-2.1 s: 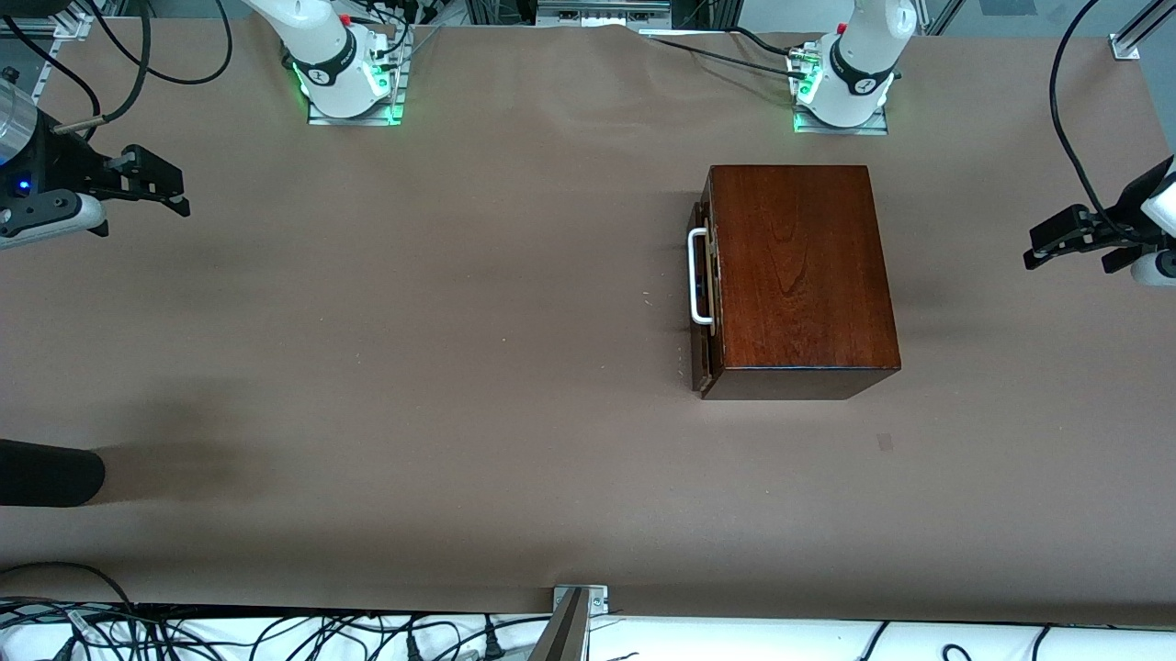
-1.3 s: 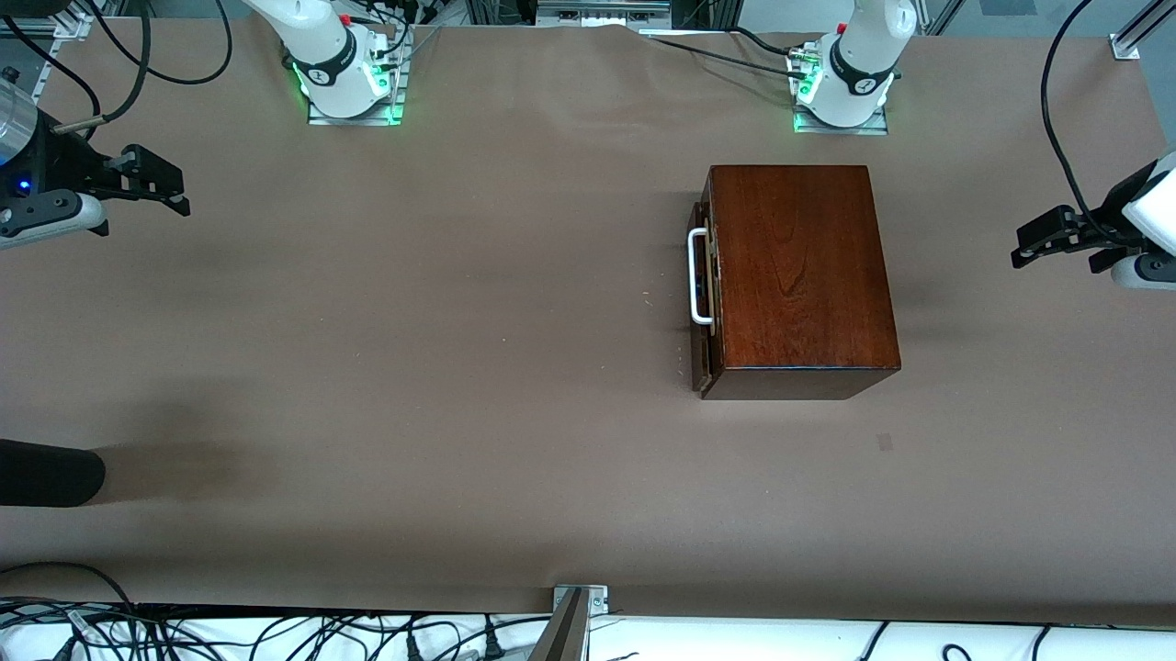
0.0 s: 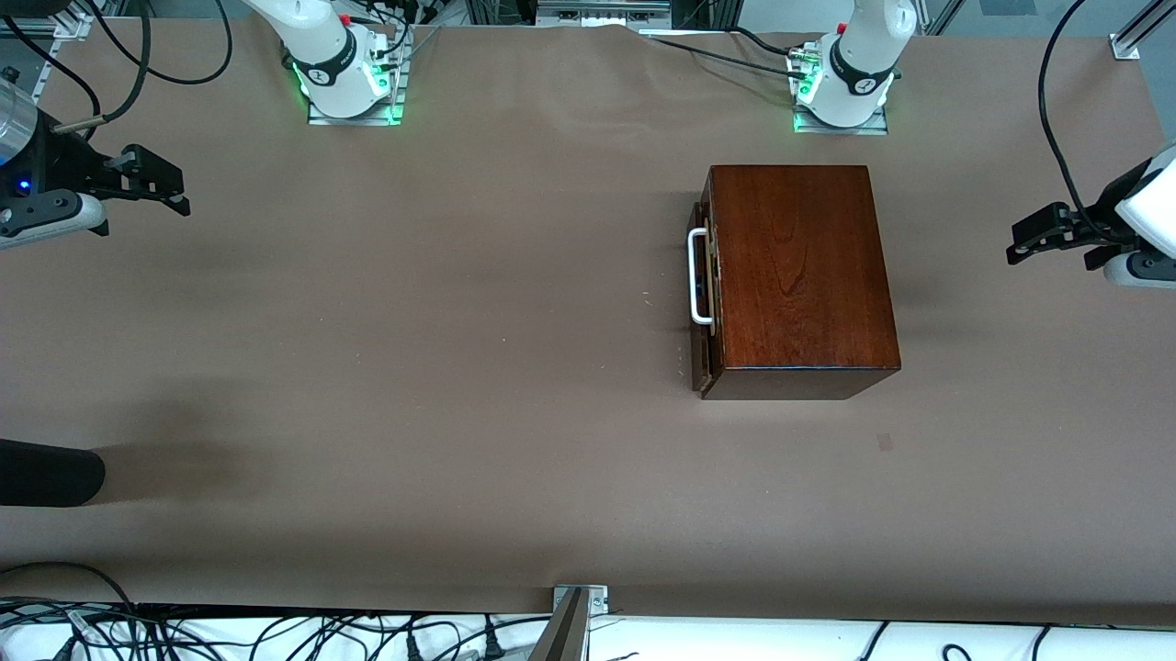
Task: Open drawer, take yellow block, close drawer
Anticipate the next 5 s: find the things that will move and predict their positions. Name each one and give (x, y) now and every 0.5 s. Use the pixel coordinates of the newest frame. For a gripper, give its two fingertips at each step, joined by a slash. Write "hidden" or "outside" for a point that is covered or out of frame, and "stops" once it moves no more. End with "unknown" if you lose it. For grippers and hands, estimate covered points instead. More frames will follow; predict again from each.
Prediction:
wooden drawer with white handle: (704, 281) (704, 281) (704, 281) (704, 281) (704, 281) (704, 281) (704, 281) (699, 281) (687, 280) (674, 279) (671, 279)
yellow block: hidden hidden hidden hidden hidden hidden hidden (720, 248) (695, 248) (667, 248) (660, 248)
robot's left gripper: (1016, 251)/(1091, 256) (1015, 251)/(1091, 256) (939, 234)/(1014, 245) (757, 238)/(824, 244) (651, 248)/(710, 248) (649, 272)/(704, 270) (648, 278)/(698, 274) (628, 279)/(677, 272) (591, 276)/(640, 270) (571, 270)/(621, 266) (563, 259)/(618, 253)
robot's right gripper: (110, 228)/(184, 210) (110, 228)/(184, 210) (110, 228)/(184, 210) (110, 228)/(184, 210) (110, 228)/(184, 210) (113, 228)/(187, 210) (115, 228)/(189, 209) (115, 229)/(189, 211) (139, 247)/(210, 228) (143, 253)/(212, 234) (145, 258)/(214, 239)

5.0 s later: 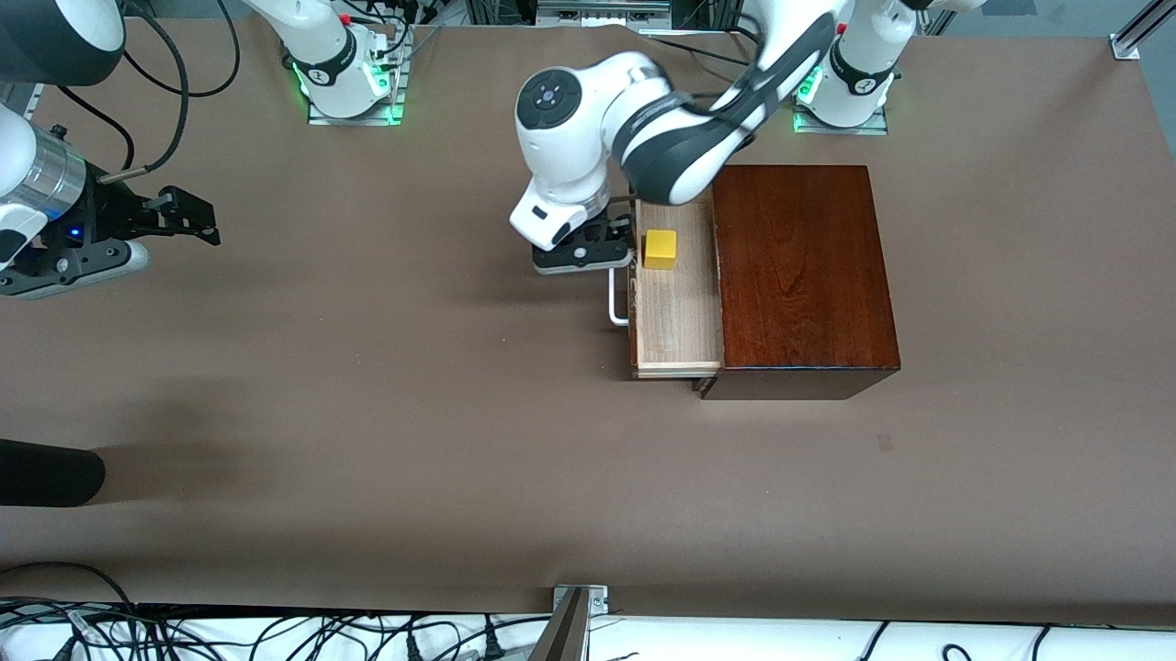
yellow block: (660, 248) (660, 248) (660, 248) (660, 248) (660, 248) (660, 248) (660, 248) (660, 248) (660, 247) (660, 240) (622, 244)
robot's left gripper: (563, 258)/(618, 253) (696, 259)/(764, 255) (860, 293)/(932, 288) (932, 270)/(1004, 266) (954, 237)/(1027, 233) stops
robot's right gripper: (145, 258)/(214, 239) (169, 265)/(236, 245) (306, 266)/(362, 229) (532, 201)/(561, 148) (635, 205)/(648, 155) (653, 237)/(657, 190) (659, 249)/(660, 204) (656, 259)/(656, 216) (656, 265)/(657, 222) (655, 262)/(656, 237) (651, 237)/(656, 209)

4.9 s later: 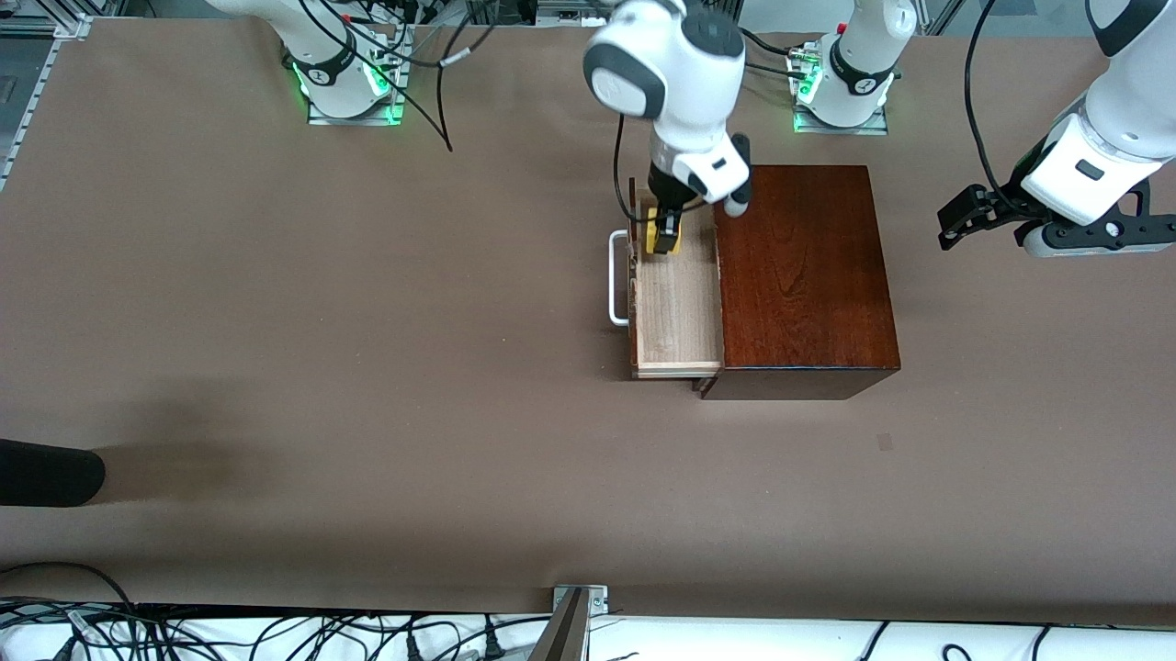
wooden drawer with white handle: (671, 279) (671, 279) (671, 279) (671, 279) (671, 279) (671, 279) (671, 279) (673, 279) (693, 281) (704, 281) (704, 281)
yellow block: (661, 231) (520, 276) (369, 336) (318, 334) (328, 322) (337, 317) stops
robot's left gripper: (948, 236)/(1021, 232) (947, 236)/(1020, 233) (885, 207)/(956, 223) (782, 209)/(818, 263) (631, 155)/(650, 217) (591, 187)/(601, 242) (589, 206)/(582, 258) (617, 229)/(610, 279) (651, 227)/(648, 279) (687, 228)/(689, 281) (689, 230)/(692, 284)
robot's right gripper: (660, 249)/(662, 223) (528, 272)/(547, 241) (329, 352)/(364, 325) (284, 342)/(318, 323) (313, 324)/(342, 314) (324, 317)/(352, 312) (327, 318)/(354, 314) (288, 324)/(337, 317) (190, 289)/(253, 279) (163, 286)/(230, 275) (162, 288)/(229, 276)

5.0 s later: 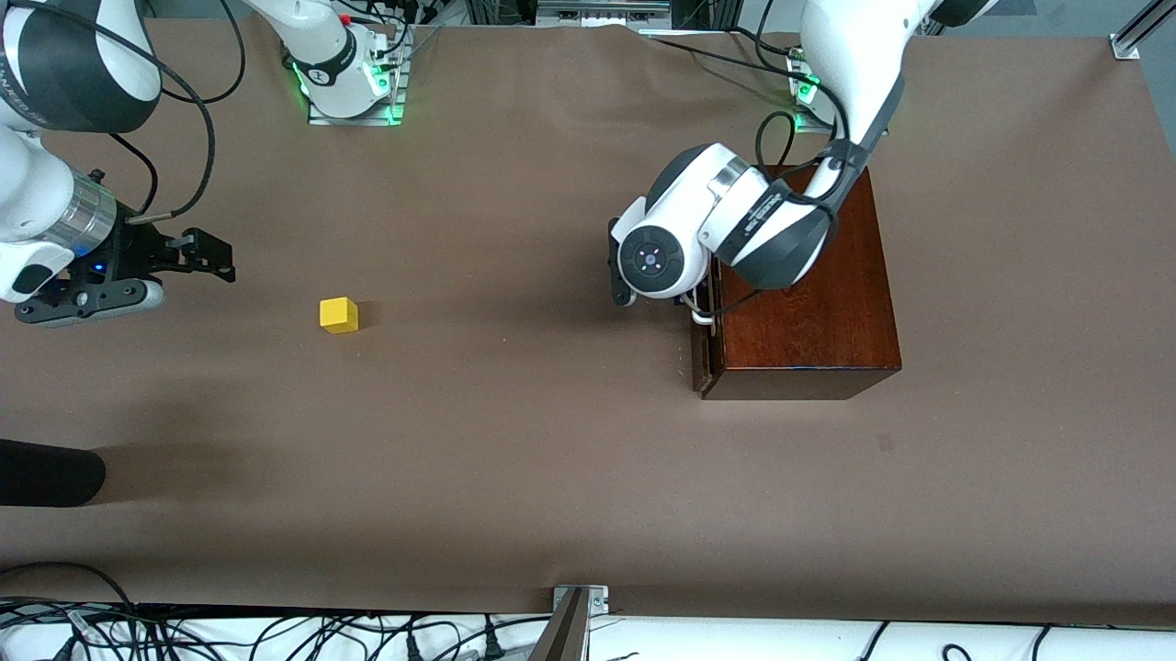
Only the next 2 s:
robot's left gripper: (689, 230)/(692, 284) (724, 262)/(733, 324) (839, 331)/(874, 390) (924, 310)/(993, 345) (946, 273)/(1020, 281)

